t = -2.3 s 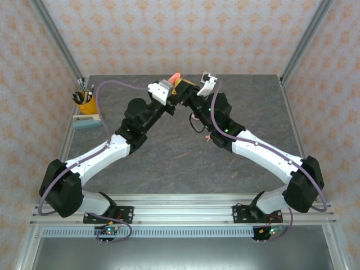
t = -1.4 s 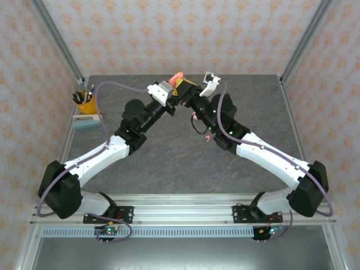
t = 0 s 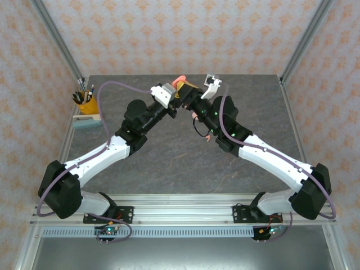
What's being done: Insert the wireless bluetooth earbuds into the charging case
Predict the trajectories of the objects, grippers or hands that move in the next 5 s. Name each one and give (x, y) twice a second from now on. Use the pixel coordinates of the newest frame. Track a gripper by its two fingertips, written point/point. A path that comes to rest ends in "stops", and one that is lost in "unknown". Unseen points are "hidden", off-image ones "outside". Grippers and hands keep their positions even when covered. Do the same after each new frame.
pink charging case: (179, 82) (180, 84) (180, 85) (181, 86) (180, 87) (178, 91) (173, 91) stops
first pink earbud: hidden hidden hidden hidden (179, 91) (177, 94) (172, 95) stops
robot's left gripper: (181, 86)/(185, 89) (181, 88)/(185, 91) (181, 89)/(184, 92) (181, 90)/(185, 93) (182, 88)/(186, 92) (180, 93)/(184, 96) (173, 93)/(177, 97) stops
robot's right gripper: (180, 84)/(182, 84) (180, 86)/(182, 87) (176, 88)/(181, 88) (176, 88)/(185, 90) (181, 87)/(193, 92) (205, 88)/(218, 95) (203, 133)/(216, 135) (202, 135)/(212, 135) (205, 136)/(213, 136) stops

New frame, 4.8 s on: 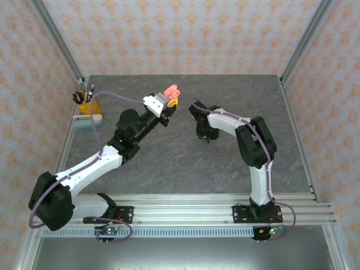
pink charging case: (172, 93) (172, 92) (172, 92) (172, 92) (177, 88) (182, 84) (184, 83) stops
first pink earbud: (171, 96) (171, 95) (171, 95) (171, 95) (176, 91) (181, 88) (183, 87) stops
robot's left gripper: (172, 94)/(176, 98) (172, 94)/(176, 98) (172, 94)/(176, 98) (172, 94)/(176, 97) (178, 91)/(182, 94) (183, 86)/(186, 90) (186, 85)/(189, 89) stops
robot's right gripper: (205, 136)/(212, 137) (206, 136)/(211, 137) (209, 137)/(213, 138) (212, 112)/(217, 113) (215, 77)/(221, 78) (203, 72)/(208, 72) (194, 74)/(199, 74) (190, 77)/(195, 76) (188, 78)/(193, 77) (188, 81)/(193, 80) (187, 82)/(196, 79)

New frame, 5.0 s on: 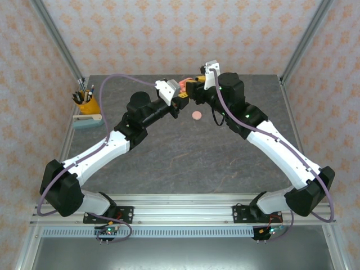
robot's right gripper: (187, 82)/(195, 79) (190, 80)/(201, 79) (190, 77)/(202, 79) (195, 69)/(206, 72) (193, 77)/(201, 79) (191, 81)/(198, 82) (192, 82)/(197, 82) (192, 82)/(196, 83) (193, 83)/(196, 83) stops

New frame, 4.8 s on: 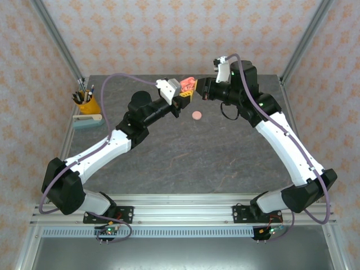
pink charging case: (188, 84) (188, 85) (190, 87) (190, 86) (190, 86) (191, 90) (193, 94) (193, 96) stops
first pink earbud: (186, 88) (186, 88) (187, 90) (187, 89) (187, 89) (189, 93) (191, 96) (191, 98) stops
second pink earbud: (191, 86) (191, 86) (192, 88) (192, 87) (193, 87) (194, 92) (196, 95) (196, 97) stops
robot's left gripper: (189, 87)/(192, 91) (189, 87)/(192, 91) (191, 89)/(194, 93) (191, 89)/(194, 92) (192, 89)/(195, 92) (192, 91)/(195, 94) (193, 97)/(195, 100) (194, 98)/(196, 102) stops
robot's right gripper: (195, 84)/(197, 84) (194, 84)/(199, 84) (193, 83)/(198, 83) (194, 83)/(197, 83) (196, 82)/(198, 82) (202, 81)/(203, 81) (203, 86)/(204, 85) (200, 92)/(202, 92) stops

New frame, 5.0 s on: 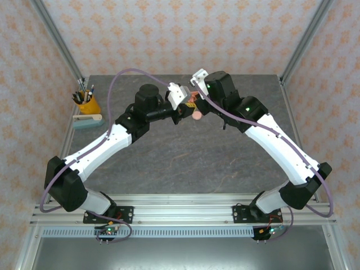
robot's left gripper: (195, 100)/(197, 104) (195, 100)/(197, 104) (194, 99)/(197, 103) (196, 97)/(198, 101) (195, 94)/(198, 98) (195, 93)/(197, 97) (195, 94)/(197, 98) (195, 96)/(197, 99) stops
robot's right gripper: (200, 94)/(201, 93) (201, 94)/(202, 93) (200, 94)/(201, 93) (198, 93)/(202, 89) (195, 88)/(204, 82) (190, 84)/(202, 77) (198, 74)/(210, 70) (219, 76)/(219, 76) (210, 90)/(210, 90) (204, 93)/(205, 93) (205, 92)/(205, 93)

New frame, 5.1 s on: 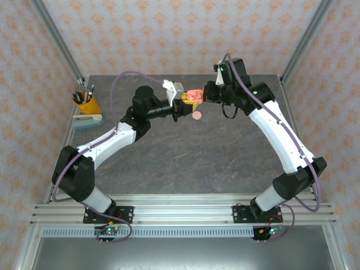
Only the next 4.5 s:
robot's right gripper: (205, 93)/(205, 93) (205, 94)/(205, 94) (206, 94)/(207, 94) (208, 93)/(208, 93) (204, 95)/(204, 95) (206, 95)/(207, 95) (204, 96)/(204, 96) (197, 96)/(197, 96) (200, 98)/(200, 98) (197, 96)/(197, 96)

